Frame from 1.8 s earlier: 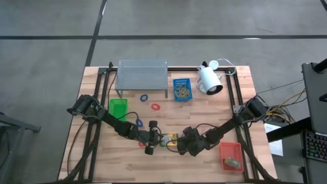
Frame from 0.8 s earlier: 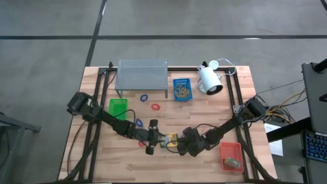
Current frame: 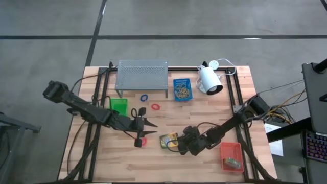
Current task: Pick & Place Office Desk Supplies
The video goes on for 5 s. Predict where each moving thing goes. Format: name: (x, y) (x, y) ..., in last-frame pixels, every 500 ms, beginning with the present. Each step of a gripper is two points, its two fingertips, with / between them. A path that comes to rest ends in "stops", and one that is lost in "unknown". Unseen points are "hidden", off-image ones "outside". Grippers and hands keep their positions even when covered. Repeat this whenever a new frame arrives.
yellow and green box: (169, 140) (173, 137) (182, 136) (194, 138) (211, 136) (223, 133) (231, 138) (235, 146) (235, 151) (234, 156) (233, 158)
robot's left gripper: (157, 127)/(157, 132) (155, 126)/(155, 131) (149, 121)/(148, 126) (147, 121)/(146, 126) stops
robot's right gripper: (178, 138)/(178, 138) (181, 135)/(181, 135) (187, 133)/(187, 133) (197, 134)/(197, 134) (213, 136)/(213, 136) (226, 130)/(226, 130) (235, 135)/(235, 135) (241, 145)/(241, 145) (240, 150)/(240, 150) (237, 152)/(237, 152) (235, 153)/(235, 153)

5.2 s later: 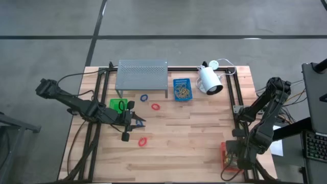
robot's right gripper: (235, 153)/(235, 153) (235, 153)/(235, 153) (235, 154)/(235, 154) (233, 154)/(233, 152) (233, 155)/(233, 150) (234, 157)/(233, 151) (221, 146)/(221, 139) (207, 137)/(208, 131) (189, 120)/(190, 115) (184, 116)/(185, 112) (179, 111)/(180, 107)

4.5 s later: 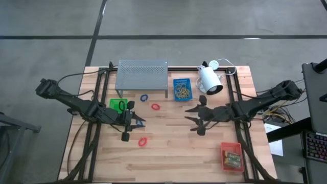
robot's left gripper: (146, 121)/(145, 126) (146, 121)/(145, 126) (146, 121)/(145, 126) (146, 121)/(145, 126) (145, 121)/(144, 126) (145, 121)/(144, 126) (145, 122)/(145, 126) (146, 116)/(146, 120) (152, 108)/(153, 112) (156, 107)/(157, 113) (156, 107)/(158, 112)
robot's right gripper: (184, 116)/(185, 112) (179, 111)/(180, 107) (168, 107)/(168, 103) (166, 105)/(166, 101) (169, 100)/(170, 96) stops

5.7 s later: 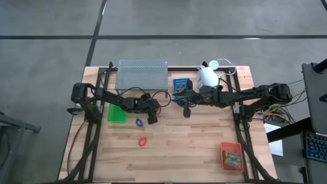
red ring: hidden hidden hidden hidden (151, 105) (140, 105) hidden hidden hidden hidden hidden
robot's left gripper: (156, 106)/(157, 111) (156, 107)/(157, 110) (156, 108)/(156, 109) (157, 107)/(157, 108) (153, 103)/(154, 104) (141, 104)/(142, 105) (127, 109)/(127, 110) (119, 111)/(120, 112) (119, 114)/(120, 114) (119, 116)/(120, 116) (119, 116)/(122, 117)

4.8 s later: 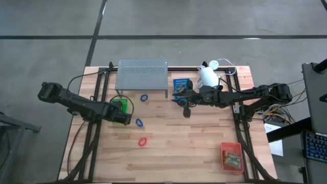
robot's left gripper: (119, 116)/(121, 117) (119, 117)/(122, 117) (118, 116)/(122, 117) (124, 108)/(128, 109) (137, 100)/(141, 102) (145, 103)/(149, 104) (144, 102)/(148, 104) (144, 100)/(148, 102) stops

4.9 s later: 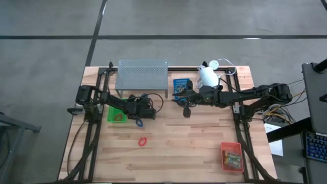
robot's left gripper: (143, 99)/(146, 102) (144, 100)/(147, 102) (146, 105)/(149, 107) (149, 111)/(152, 113) (146, 95)/(149, 97) (142, 95)/(145, 96) (145, 95)/(148, 97) (146, 99)/(150, 101) (150, 112)/(153, 114) (155, 119)/(157, 122) (160, 114)/(162, 117)

